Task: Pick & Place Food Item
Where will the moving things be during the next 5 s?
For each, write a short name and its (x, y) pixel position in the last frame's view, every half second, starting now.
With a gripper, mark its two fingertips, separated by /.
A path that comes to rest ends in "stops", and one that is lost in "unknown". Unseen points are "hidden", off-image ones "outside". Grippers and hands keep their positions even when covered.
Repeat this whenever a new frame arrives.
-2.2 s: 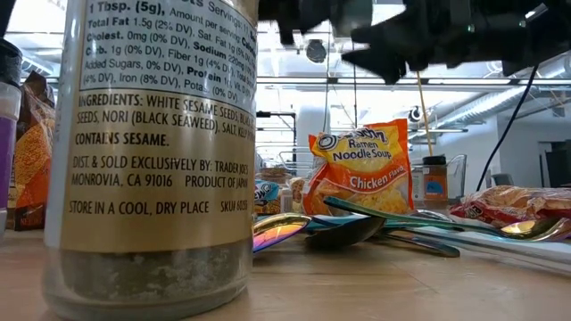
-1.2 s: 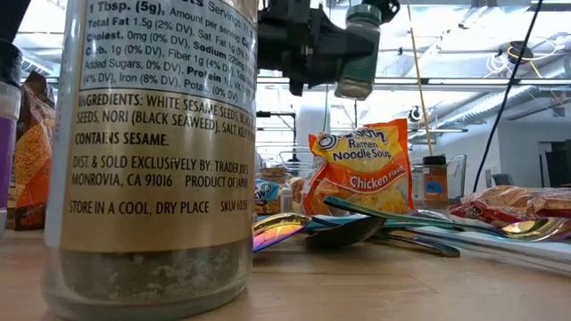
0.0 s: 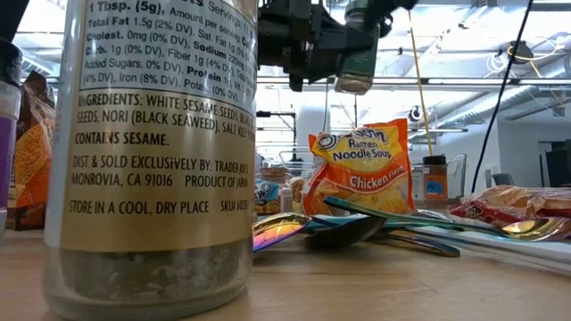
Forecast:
green-labelled spice bottle: (359, 46) (363, 52) (366, 56) hidden hidden hidden hidden hidden hidden hidden hidden
robot's left gripper: (363, 58)/(371, 42) (362, 61)/(371, 45) (339, 50)/(355, 21) (322, 36)/(331, 15) (318, 43)/(330, 22) (319, 41)/(330, 18) (319, 41)/(331, 18) (319, 41)/(331, 16) (319, 40)/(331, 17) (314, 41)/(325, 17) (248, 12)/outside
robot's right gripper: (363, 20)/(351, 44) (361, 20)/(353, 36) (380, 28)/(374, 40) (387, 71)/(393, 74) (396, 128)/(406, 129) (388, 154)/(399, 154) (390, 160)/(401, 159) (392, 166)/(404, 165) (388, 157)/(403, 156) (377, 85)/(388, 92) outside

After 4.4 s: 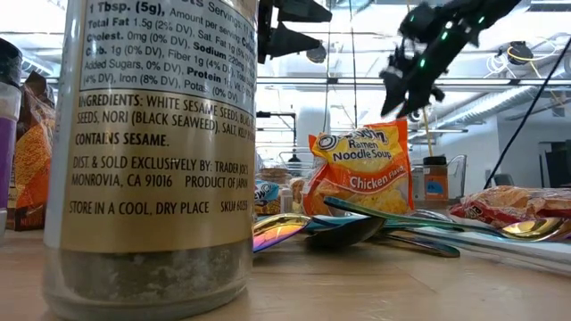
small brown-labelled spice jar: (272, 190) (272, 190) (272, 190) (272, 190) (272, 190) (272, 190) (269, 190) (266, 190) (262, 190) stops
robot's left gripper: (318, 43)/(330, 18) (265, 12)/outside (237, 28)/outside (264, 93)/(263, 70) (282, 168)/(282, 167) (280, 178)/(282, 178) (282, 154)/(282, 153) (265, 140)/(266, 138) (261, 160)/(265, 156) (269, 175)/(274, 175) (271, 192)/(276, 196)
robot's right gripper: (381, 106)/(395, 109) outside outside/(380, 14) outside/(370, 21) stops

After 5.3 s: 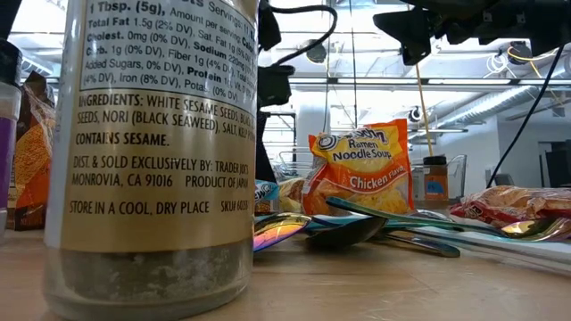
small brown-labelled spice jar: (260, 190) (258, 187) (275, 96) (294, 50) (296, 47) (298, 45) (298, 45) (331, 15) (332, 12) (334, 8) (327, 14)
robot's left gripper: (274, 189)/(278, 191) (270, 184)/(272, 184) (286, 89)/(290, 79) (303, 43)/(306, 30) (305, 40)/(309, 26) (307, 38)/(312, 21) outside outside (319, 11)/outside (340, 12)/outside (338, 20)/(346, 0)
robot's right gripper: outside/(372, 20) outside/(372, 20) (364, 49)/(355, 64) (311, 53)/(305, 76) (296, 48)/(294, 69) (296, 50)/(294, 64) (296, 59)/(296, 71) (326, 19)/(325, 35) (324, 22)/(322, 38) (326, 9)/(323, 26) (330, 24)/(326, 45)

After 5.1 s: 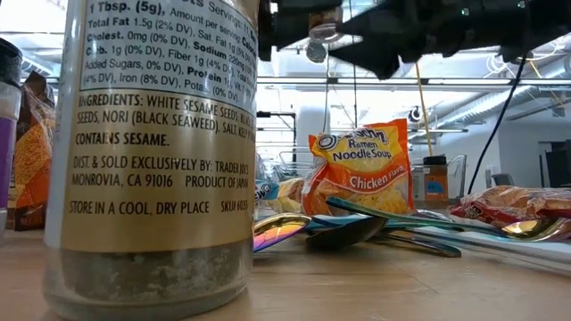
small brown-labelled spice jar: (325, 16) (326, 27) (327, 37) (327, 48) (326, 52) (325, 54) (329, 45) (358, 91) (386, 136) (403, 168) hidden
robot's left gripper: (333, 20)/(340, 0) (337, 53)/(344, 36) (337, 56)/(344, 39) (337, 56)/(344, 40) (337, 58)/(344, 42) (336, 59)/(343, 43) (327, 43)/(341, 11) (300, 13)/outside (293, 27)/(297, 3) stops
robot's right gripper: (336, 38)/(331, 61) outside (328, 25)/(319, 42) (336, 20)/(325, 45) (332, 39)/(324, 58) (327, 40)/(321, 53) (338, 27)/(333, 40) (363, 46)/(364, 53) (397, 135)/(404, 137) (402, 157)/(409, 158) (394, 173)/(401, 173)

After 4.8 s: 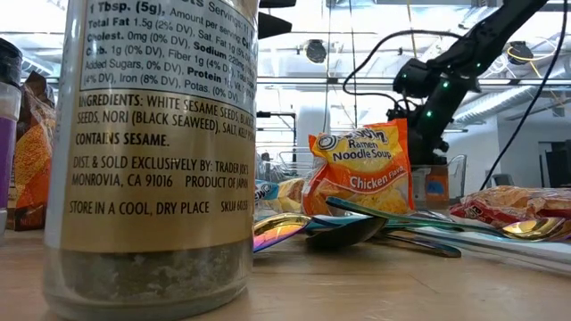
purple-labelled shaker bottle: (2, 141) (2, 141) (2, 141) (2, 141) (2, 141) (2, 141) (2, 141) (2, 141) (2, 141) (2, 141) (3, 160)
robot's left gripper: (293, 26)/(297, 2) (293, 26)/(297, 2) (293, 27)/(297, 3) (293, 27)/(297, 3) (293, 27)/(297, 2) (293, 27)/(297, 2) (293, 28)/(297, 3) (292, 25)/outside (235, 52)/(219, 9) (75, 59)/outside (9, 94)/outside
robot's right gripper: (397, 170)/(404, 171) (385, 168)/(392, 169) (362, 141)/(369, 144) (351, 169)/(358, 171) (353, 181)/(361, 180) (352, 171)/(362, 171) (355, 72)/(361, 79) outside outside outside outside

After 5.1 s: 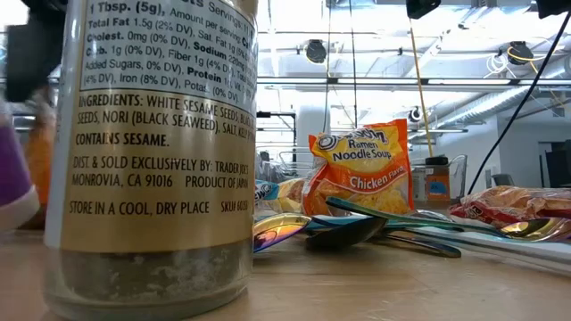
orange and brown snack bag: (45, 158) (54, 163) (54, 163) (54, 163) (55, 163) hidden hidden (277, 84) (278, 84) (280, 83) (285, 77)
purple-labelled shaker bottle: (3, 165) (2, 194) (5, 197) (6, 197) (6, 197) (9, 198) (8, 198) stops
robot's left gripper: (27, 104)/outside (89, 109)/(46, 85) (81, 85)/(43, 75) (78, 119)/(43, 121) (64, 114)/(62, 114) (184, 35)/(184, 35) (247, 54)/(247, 54) (257, 69)/(257, 69) (266, 67)/(266, 67) (267, 63)/(267, 63) (268, 57)/(268, 57)
robot's right gripper: outside outside outside outside outside outside/(364, 13) (317, 24)/(319, 36) (295, 34)/(300, 47) (272, 51)/(282, 57) (271, 57)/(278, 59) (285, 54)/(285, 54)

